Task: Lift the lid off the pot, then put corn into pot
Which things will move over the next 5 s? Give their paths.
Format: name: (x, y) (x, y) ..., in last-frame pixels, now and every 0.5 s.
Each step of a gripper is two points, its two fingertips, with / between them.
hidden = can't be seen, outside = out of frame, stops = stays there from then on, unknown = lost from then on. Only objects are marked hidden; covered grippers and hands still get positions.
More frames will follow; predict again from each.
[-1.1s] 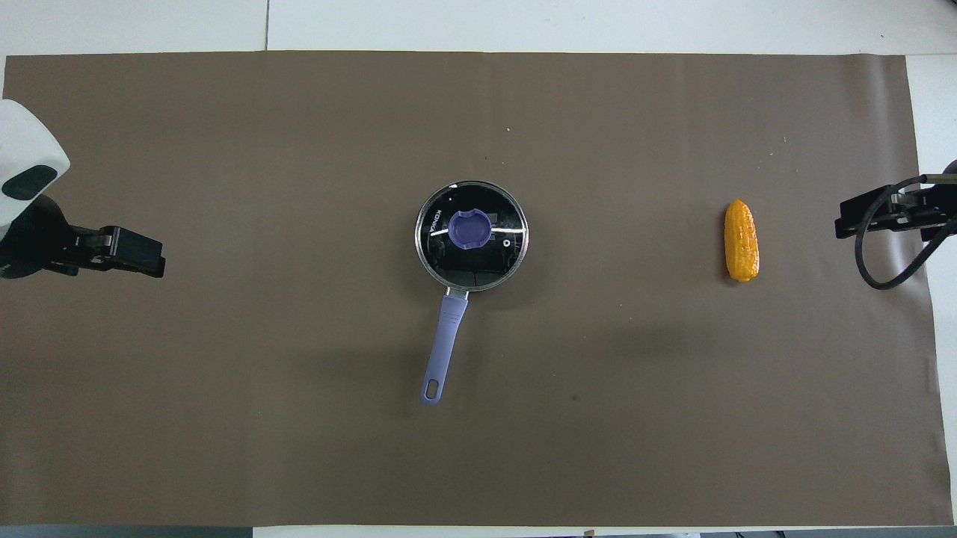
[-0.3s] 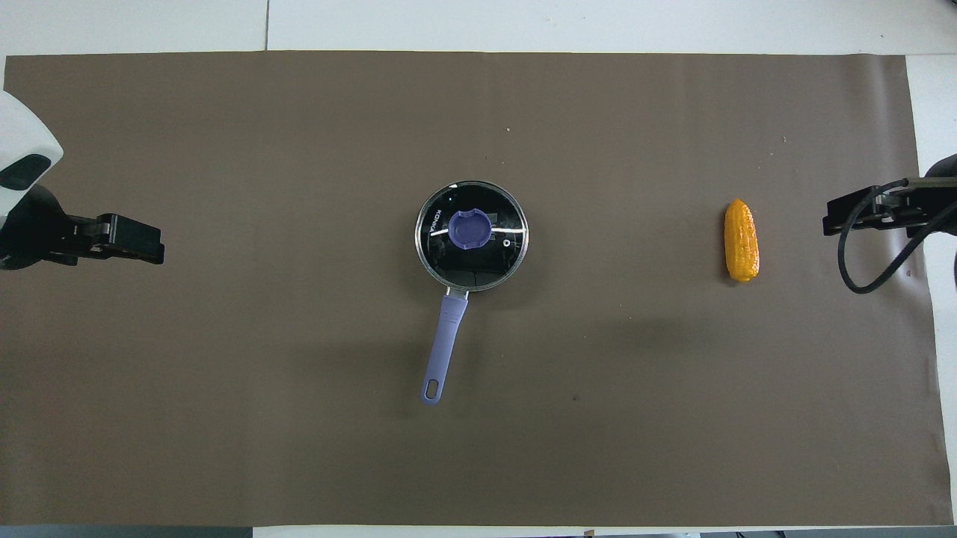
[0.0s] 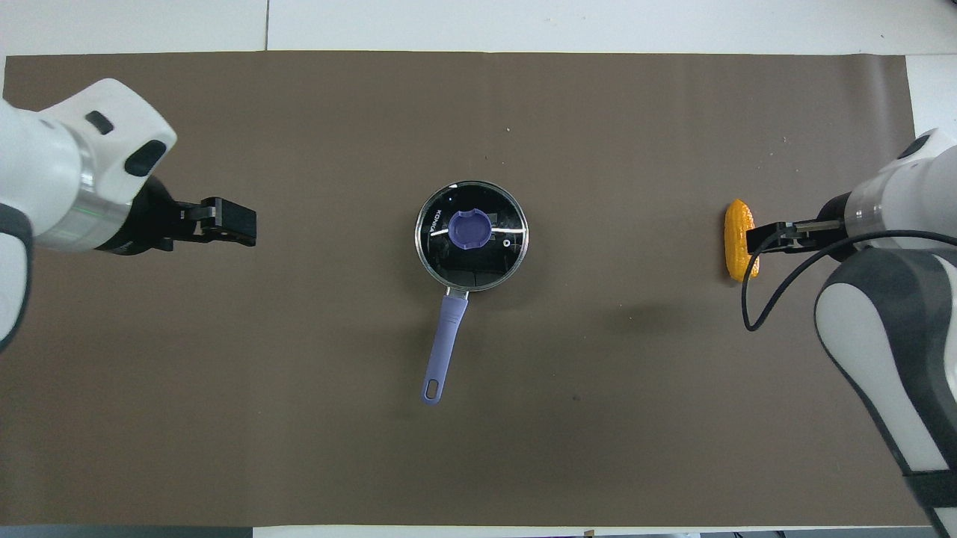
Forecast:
glass lid with purple knob: (471, 235) (471, 235) (471, 235) (471, 235) (471, 235) (471, 235) (471, 235) (468, 233) (427, 223) (218, 200) (135, 211)
yellow corn cob: (742, 241) (742, 241) (742, 241) (742, 241) (746, 227) (737, 210) (711, 200) (693, 203) (664, 202) hidden hidden
robot's left gripper: (251, 235)/(175, 240) (442, 204)/(377, 216) (496, 216)/(436, 221) (494, 214)/(435, 217) (499, 223)/(440, 224) (503, 226)/(445, 227) (490, 228)/(450, 228) (490, 227)/(450, 228) (444, 209)/(399, 214) (211, 171)/(165, 174) (140, 206)/(100, 206)
robot's right gripper: (818, 243)/(751, 246) (766, 247)/(724, 246) (760, 247)/(719, 246) (755, 251)/(716, 251) (755, 256)/(732, 257) (754, 207)/(729, 209) (726, 211)/(700, 214) (710, 215)/(684, 220) (670, 213)/(643, 216) (505, 238)/(479, 240) (482, 235)/(457, 237)

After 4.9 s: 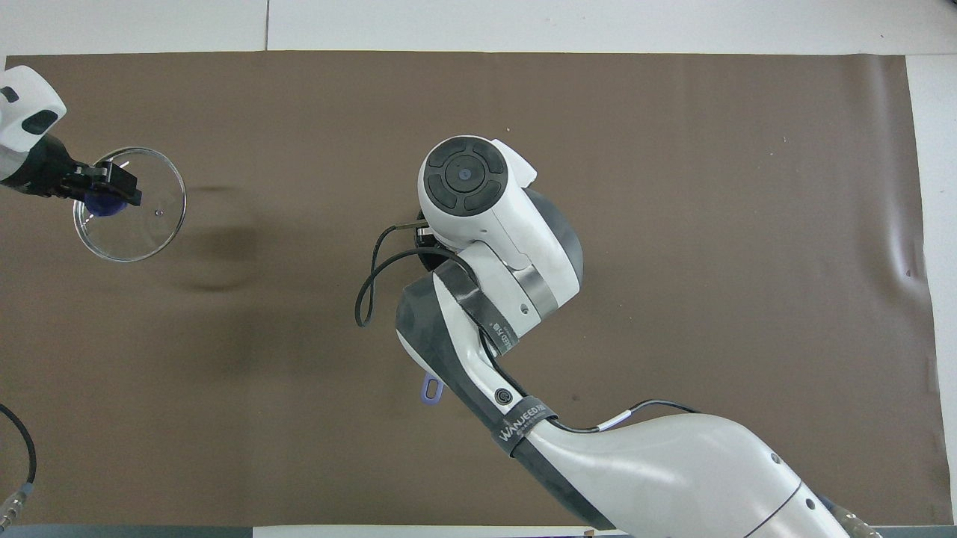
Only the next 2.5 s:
glass lid with purple knob: (130, 205) (156, 233) (166, 245) stops
robot's left gripper: (133, 196)/(92, 196) (162, 231)/(125, 228) (175, 243)/(139, 240) (172, 229)/(117, 223) (109, 222)/(37, 223) (120, 269)/(45, 271)
robot's right gripper: (480, 239)/(456, 241) (482, 241)/(458, 243) (521, 224)/(464, 227) (750, 156)/(673, 157) (858, 201)/(781, 206) (899, 208)/(817, 213)

